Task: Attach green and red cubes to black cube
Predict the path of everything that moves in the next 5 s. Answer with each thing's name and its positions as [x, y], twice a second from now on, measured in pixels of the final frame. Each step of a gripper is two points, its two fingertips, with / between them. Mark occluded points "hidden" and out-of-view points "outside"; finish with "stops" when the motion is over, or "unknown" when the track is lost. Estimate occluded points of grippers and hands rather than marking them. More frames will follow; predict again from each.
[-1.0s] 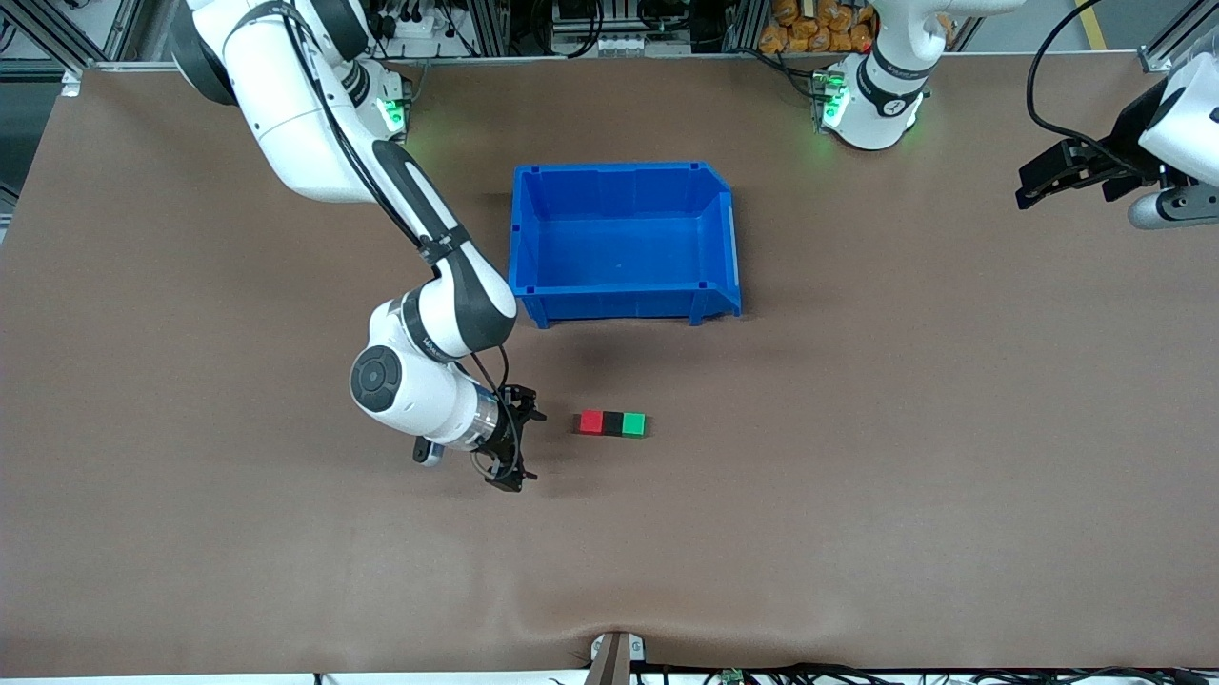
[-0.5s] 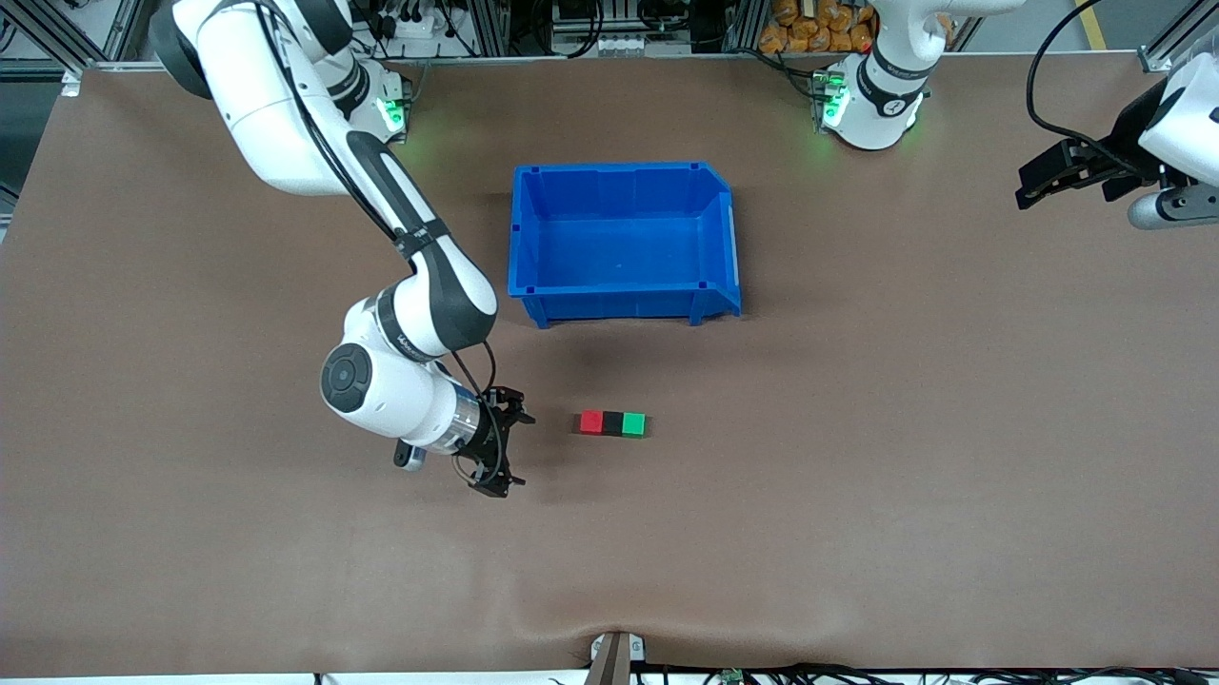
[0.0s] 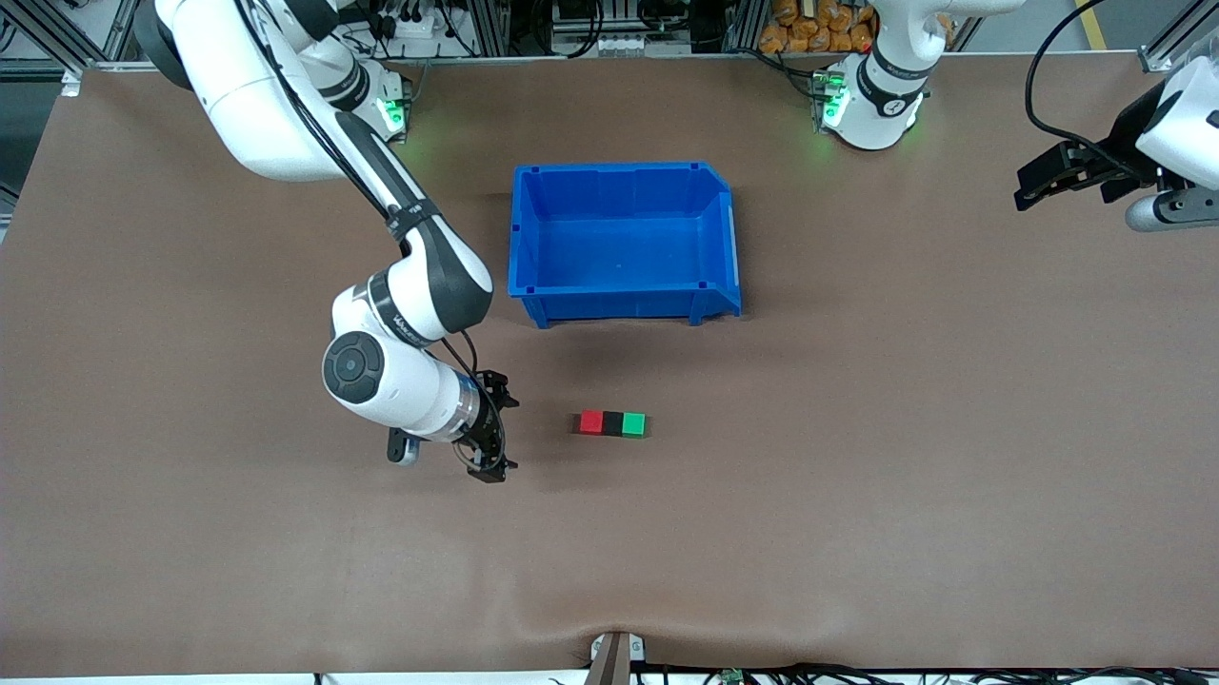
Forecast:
left gripper: [520, 403]/[518, 464] [486, 385]/[492, 448] [451, 371]/[467, 434] [416, 361]/[440, 421] [380, 350]/[410, 405] [346, 348]/[372, 384] [318, 353]/[333, 362] [298, 346]/[302, 352] [272, 333]/[270, 343] [242, 318]/[239, 329] [215, 303]/[213, 314]

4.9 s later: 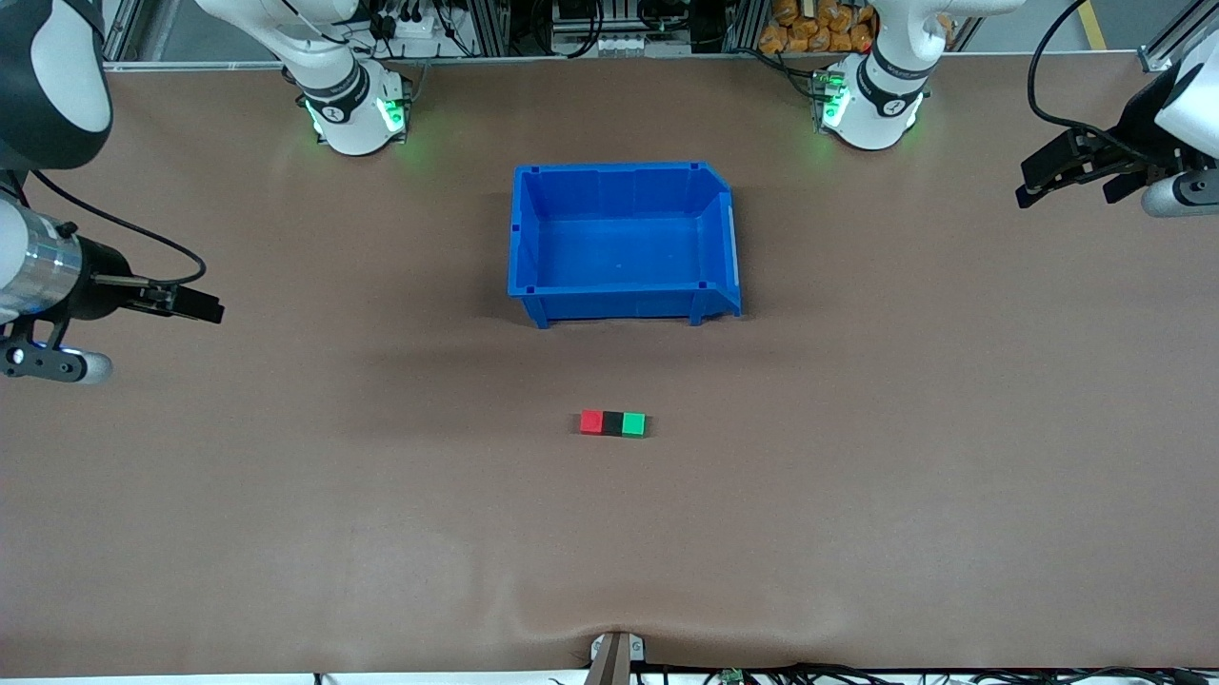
left gripper: [221, 306]/[219, 318] [198, 291]/[196, 303] [176, 276]/[173, 288] [164, 260]/[159, 273] [158, 242]/[153, 256] [152, 225]/[148, 239] [150, 211]/[146, 225] [148, 196]/[144, 211] [148, 188]/[143, 203] [149, 206]/[144, 220] [147, 221]/[143, 234]

